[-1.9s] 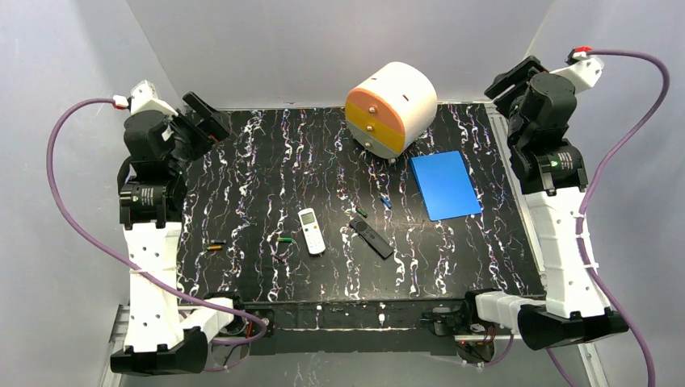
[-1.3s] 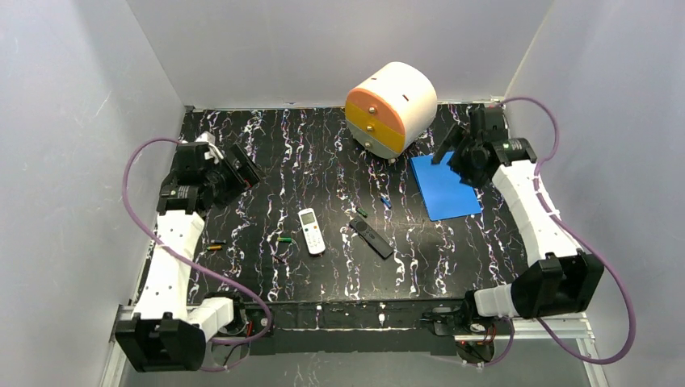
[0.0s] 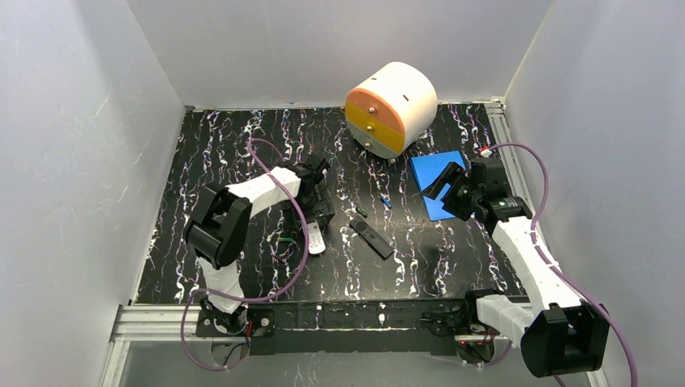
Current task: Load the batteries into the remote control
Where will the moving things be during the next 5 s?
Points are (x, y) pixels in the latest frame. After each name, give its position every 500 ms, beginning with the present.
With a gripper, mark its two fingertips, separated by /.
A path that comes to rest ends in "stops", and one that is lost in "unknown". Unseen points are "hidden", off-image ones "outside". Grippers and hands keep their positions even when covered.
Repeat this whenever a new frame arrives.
white remote control: (311, 231) (315, 231) (340, 189) (364, 144) (368, 130) (361, 130) (345, 140) (335, 152) (334, 163) (333, 169) (332, 173)
white battery cover: hidden hidden hidden hidden hidden hidden hidden (343, 164) (341, 173) (340, 177) (340, 181)
robot's left gripper: (302, 231)/(327, 222) (309, 232)/(321, 228) (337, 190)/(349, 187) (366, 144)/(374, 141) (374, 124)/(377, 121) (371, 119)/(374, 115) (347, 126)/(360, 118) (332, 148)/(341, 142) (332, 163)/(336, 160) (333, 167)/(338, 163) (330, 169)/(333, 167)
robot's right gripper: (423, 191)/(443, 206) (421, 194)/(442, 208) (399, 177)/(415, 189) (377, 147)/(380, 150) (368, 144)/(366, 146) (360, 143)/(357, 145) (345, 156)/(353, 152) (341, 182)/(353, 172) (338, 188)/(349, 175) (338, 192)/(348, 179) (333, 196)/(353, 177)

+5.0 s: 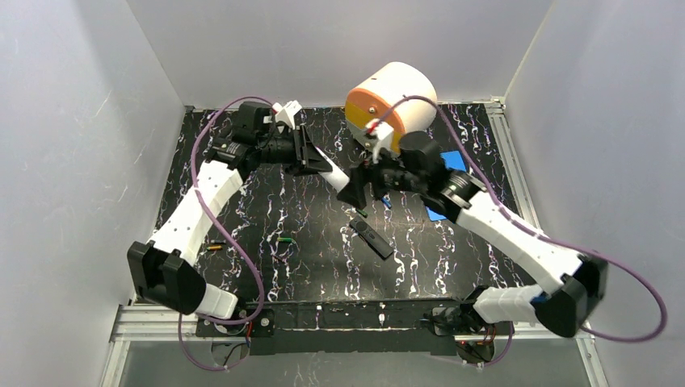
white remote control: (332, 173) (317, 188) (312, 213) (312, 219) (313, 219) (313, 220) (312, 219) (312, 219) (310, 216) (308, 213) (305, 211)
white battery cover: (340, 182) (328, 196) (322, 220) (323, 227) (323, 227) (323, 228) (323, 227) (322, 226) (321, 222) (320, 217) (337, 223)
robot's left gripper: (328, 169)/(331, 167) (315, 180)/(317, 179) (309, 212)/(312, 211) (310, 219)/(313, 217) (310, 219)/(313, 218) (310, 219)/(313, 218) (310, 220)/(313, 218) (310, 219)/(312, 217) (307, 215)/(310, 213) (305, 212)/(308, 210) (302, 210)/(306, 209)
robot's right gripper: (337, 194)/(357, 177) (344, 169)/(354, 176) (329, 207)/(340, 217) (323, 218)/(335, 228) (322, 219)/(332, 226) (325, 221)/(335, 229) (324, 221)/(332, 227) (321, 219)/(330, 226) (320, 213)/(327, 220) (323, 212)/(330, 220) (335, 222)/(344, 231)

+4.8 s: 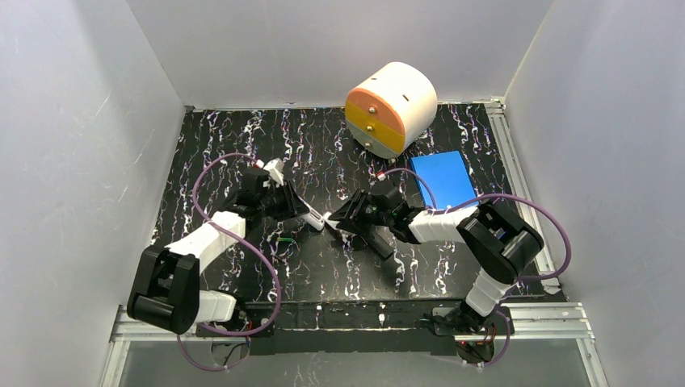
white remote control: (306, 212) (303, 211) (317, 193) (327, 177) (322, 168) (320, 155) (319, 156) (320, 155) (308, 171) (301, 182) (303, 178)
white battery cover: (333, 220) (346, 228) stops
robot's left gripper: (303, 211)/(307, 210) (302, 208)/(305, 208) (323, 189)/(324, 190) (327, 174)/(327, 175) (324, 163)/(325, 170) (320, 140)/(322, 142) (320, 138)/(322, 139) (322, 138)/(323, 138) (300, 156)/(303, 155) (302, 166)/(306, 165) (304, 162)/(308, 161)
robot's right gripper: (330, 217)/(338, 225) (327, 208)/(342, 214) (332, 214)/(342, 195) (334, 218)/(338, 201) (326, 196)/(326, 193) (319, 181)/(319, 178) (317, 182)/(317, 180) (318, 185)/(318, 179) (354, 178)/(372, 177) (382, 203)/(395, 198) (361, 208)/(372, 201)

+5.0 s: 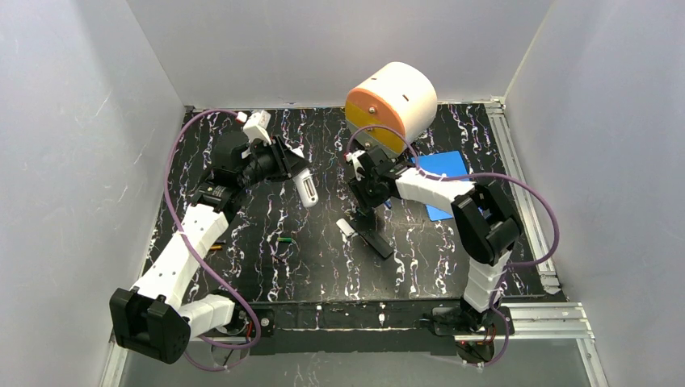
white remote control: (303, 177) (301, 178) (300, 178) (300, 177) (301, 176) (311, 164) (324, 150) (332, 138) (335, 135) (335, 140) (333, 142)
green battery: (362, 212) (362, 212) (362, 212) (362, 212) hidden hidden hidden (338, 148) stops
robot's left gripper: (304, 162)/(308, 161) (303, 162)/(306, 162) (302, 163)/(305, 162) (302, 163)/(305, 162) (302, 161)/(306, 161) (312, 152)/(315, 151) (325, 131)/(327, 130) (335, 121)/(336, 121) (338, 118)/(338, 117) (338, 125)/(338, 123) (336, 128)/(337, 126)
robot's right gripper: (361, 209)/(371, 202) (356, 209)/(364, 203) (357, 210)/(364, 205) (360, 213)/(366, 210) (365, 211)/(368, 210) (358, 165)/(361, 164) (343, 148)/(345, 147) stops

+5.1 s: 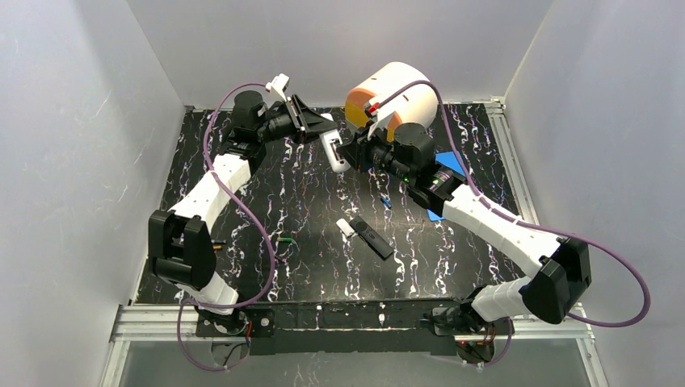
robot's right gripper: (338, 148)/(341, 146) (336, 147)/(340, 144) (330, 147)/(344, 142) (335, 145)/(355, 142) (334, 152)/(347, 150) (334, 153)/(344, 152) (332, 151)/(349, 150) (334, 136)/(351, 145) (342, 129)/(348, 152) (335, 134)/(339, 160) (335, 135)/(338, 158)

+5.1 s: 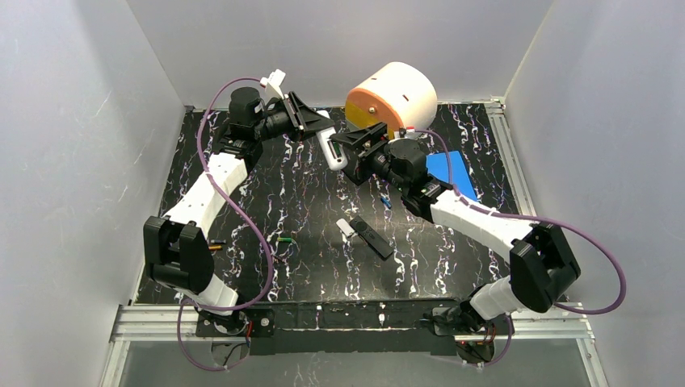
white remote control: (331, 140) (331, 141) (331, 140) (332, 137) (329, 143) (322, 158) stops
green battery: (335, 150) (336, 150) (336, 148) (337, 145) (333, 153) (327, 169) stops
robot's left gripper: (332, 125)/(333, 123) (332, 125)/(333, 123) (331, 125)/(332, 122) (331, 122)/(333, 119) (330, 127)/(331, 126) (326, 143)/(327, 143) stops
robot's right gripper: (334, 135)/(337, 160) (332, 135)/(335, 156) (332, 136)/(334, 149) (332, 132)/(335, 151) (358, 126)/(367, 141) (381, 161)/(403, 161) (379, 211)/(393, 205) (378, 209)/(393, 201) (369, 206)/(380, 199) (371, 208)/(377, 203) (370, 211)/(380, 206)

